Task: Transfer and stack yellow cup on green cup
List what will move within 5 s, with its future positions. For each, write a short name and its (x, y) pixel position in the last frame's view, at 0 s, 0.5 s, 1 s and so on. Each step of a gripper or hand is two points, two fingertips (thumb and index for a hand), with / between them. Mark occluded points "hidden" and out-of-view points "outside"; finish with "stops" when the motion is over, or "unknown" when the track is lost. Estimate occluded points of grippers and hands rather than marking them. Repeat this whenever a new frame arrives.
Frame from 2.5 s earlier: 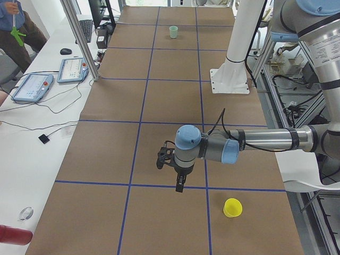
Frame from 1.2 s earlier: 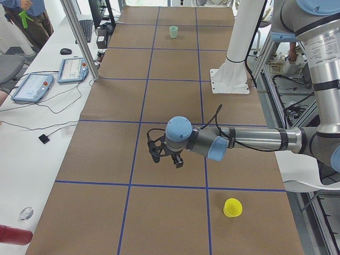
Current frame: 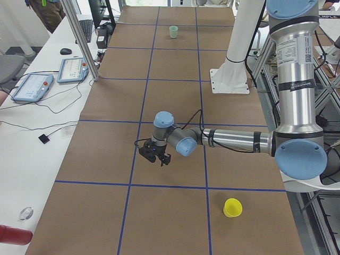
yellow cup: (233, 208) (233, 208) (233, 208) (233, 208) (233, 208) (233, 208) (233, 208) (233, 208) (233, 208) (237, 209) (240, 211)
green-handled reacher tool: (44, 3) (54, 3) (76, 4) (98, 4) (118, 5) hidden hidden hidden hidden hidden hidden
robot's left gripper: (162, 165)/(149, 156) (178, 175)/(163, 169) (194, 182)/(176, 179) (213, 176)/(196, 180) (225, 186)/(209, 192) (228, 194)/(213, 201) (231, 198)/(216, 206) (236, 202)/(222, 211) (240, 207)/(226, 216) (243, 207)/(229, 217) (248, 214)/(238, 222)

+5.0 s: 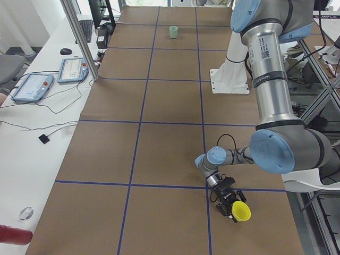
yellow cup: (241, 211) (228, 207) (215, 200) (185, 154) (154, 109) (146, 78) (153, 58) (156, 50) (158, 51) (161, 52) (164, 52)
green-handled reacher tool: hidden hidden hidden hidden hidden hidden (277, 104) (286, 96) (294, 96) (296, 107) (298, 118)
hand on the left: outside outside outside outside outside outside outside (271, 81)/(267, 80) (278, 93)/(274, 92) (292, 116)/(286, 114) (306, 138)/(299, 134)
hand on the right: outside outside outside outside (282, 91)/(280, 94) (283, 95)/(282, 98) (286, 101)/(284, 104) (292, 95)/(286, 95) (297, 97)/(290, 95) (301, 110)/(294, 108) (305, 123)/(298, 120)
robot's left gripper: (248, 214)/(237, 222) (249, 212)/(236, 219) (222, 209)/(207, 211) (175, 175)/(164, 170) (146, 120)/(141, 114) (146, 81)/(147, 75) (152, 63)/(157, 58) (152, 54)/(158, 51) (153, 55)/(160, 53) (156, 57)/(163, 55) (160, 57)/(167, 54)
robot's right gripper: (182, 3)/outside (183, 3)/outside (182, 3)/outside (180, 2)/outside (177, 3)/outside (174, 5)/(171, 1) (166, 10)/(162, 7) (160, 26)/(157, 24) (163, 39)/(159, 37) (161, 43)/(159, 42) (159, 45)/(158, 44)

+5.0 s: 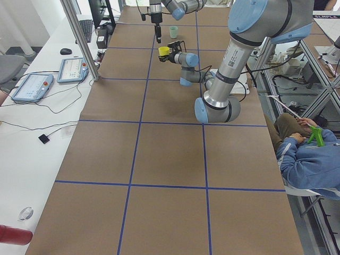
yellow cup: (164, 53) (165, 51) (165, 49) (166, 48) (165, 46) (165, 46) (164, 44) (163, 41) (159, 30) (164, 21) (173, 15)
green-handled reacher tool: (299, 118) (294, 116) (290, 114) (287, 111) (287, 108) (287, 109) (287, 109) (287, 110) (279, 108) (274, 114) (271, 122)
hand on the left: (305, 138)/(299, 134) (310, 137)/(299, 131) (314, 135)/(300, 128) (315, 134)/(299, 126) (305, 134)/(294, 125) (303, 136)/(293, 126) (302, 137)/(293, 128) (301, 137)/(292, 131) (292, 136)/(284, 130) (286, 137)/(278, 132) (282, 138)/(275, 135)
hand on the right: (305, 123)/(298, 121) (301, 120)/(293, 118) (296, 118)/(288, 115) (293, 115)/(285, 113) (292, 114)/(285, 114) (294, 117)/(287, 117) (293, 115)/(287, 114) (292, 113)/(286, 112) (289, 116)/(284, 112) outside outside
robot's left gripper: (160, 57)/(167, 54) (161, 54)/(168, 51) (161, 52)/(168, 50) (161, 52)/(168, 50) (160, 51)/(167, 48) (160, 50)/(167, 48) (160, 50)/(168, 47) (161, 49)/(171, 45) (160, 50)/(170, 46) (151, 57)/(158, 51) (147, 63)/(153, 55)
robot's right gripper: (159, 45)/(158, 44) (158, 46)/(157, 45) (160, 45)/(159, 44) (162, 45)/(161, 44) (164, 46)/(163, 45) (165, 47)/(164, 46) (165, 47)/(164, 46) (162, 43)/(162, 43) (158, 30)/(158, 30) (165, 18)/(165, 17) (173, 14)/(173, 14)

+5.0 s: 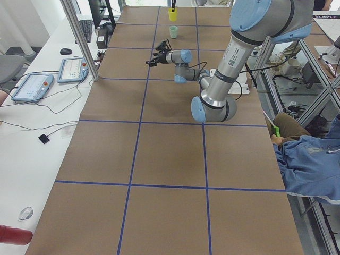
yellow cup: (173, 14) (172, 18) (172, 22) (173, 23) (173, 24) (173, 25) (173, 27) stops
green-handled reacher tool: (271, 122) (271, 122) (271, 122) (271, 122) (271, 122) (273, 120) (276, 115) (280, 111) (280, 110) (278, 110) (275, 109)
hand on the left: (282, 138)/(275, 135) (282, 138)/(275, 135) (282, 138)/(275, 135) (282, 138)/(275, 135) (282, 138)/(275, 135) (284, 137)/(276, 133) (287, 135)/(279, 129) (290, 133)/(282, 126) (291, 133)/(282, 126) outside outside
hand on the right: outside outside (331, 118)/(329, 113) outside outside outside outside (288, 129)/(286, 125) (287, 129)/(286, 125) outside outside
robot's left gripper: (147, 63)/(153, 55) (147, 62)/(153, 55) (147, 62)/(154, 54) (147, 62)/(154, 54) (148, 61)/(154, 53) (148, 61)/(154, 53) (146, 61)/(152, 53) (126, 88)/(131, 79) (111, 114)/(117, 106) (115, 130)/(121, 117) (133, 162)/(138, 145)
robot's right gripper: (173, 14)/(173, 13) (172, 17)/(172, 16) (173, 20)/(173, 20) (173, 22)/(173, 21) (173, 22)/(173, 22) (174, 22)/(174, 22) (173, 23)/(173, 20) (168, 18)/(168, 14) (158, 13)/(159, 9) (153, 11)/(154, 6) (152, 7)/(154, 3)

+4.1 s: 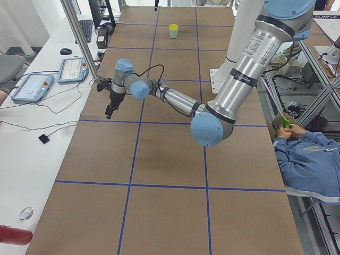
green-handled reacher tool: (279, 110) (277, 110) (274, 109) (274, 108) (276, 107) (278, 106) (280, 107) (281, 110) (282, 109) (282, 105) (282, 101)
hand on the right: (287, 130)/(286, 125) outside outside outside outside outside (297, 122)/(293, 120) stops
robot's left gripper: (109, 119)/(117, 110) (120, 140)/(126, 125) (138, 170)/(143, 152) (159, 177)/(159, 157) (164, 179)/(163, 159) (159, 181)/(160, 162) (160, 179)/(160, 161) (161, 175)/(161, 156) (161, 166)/(162, 148) (159, 149)/(162, 131) (158, 172)/(159, 153)
robot's right gripper: (156, 12)/(157, 8) (152, 9)/(153, 5) (153, 5)/(155, 1) (154, 1)/outside outside (165, 2)/outside stops

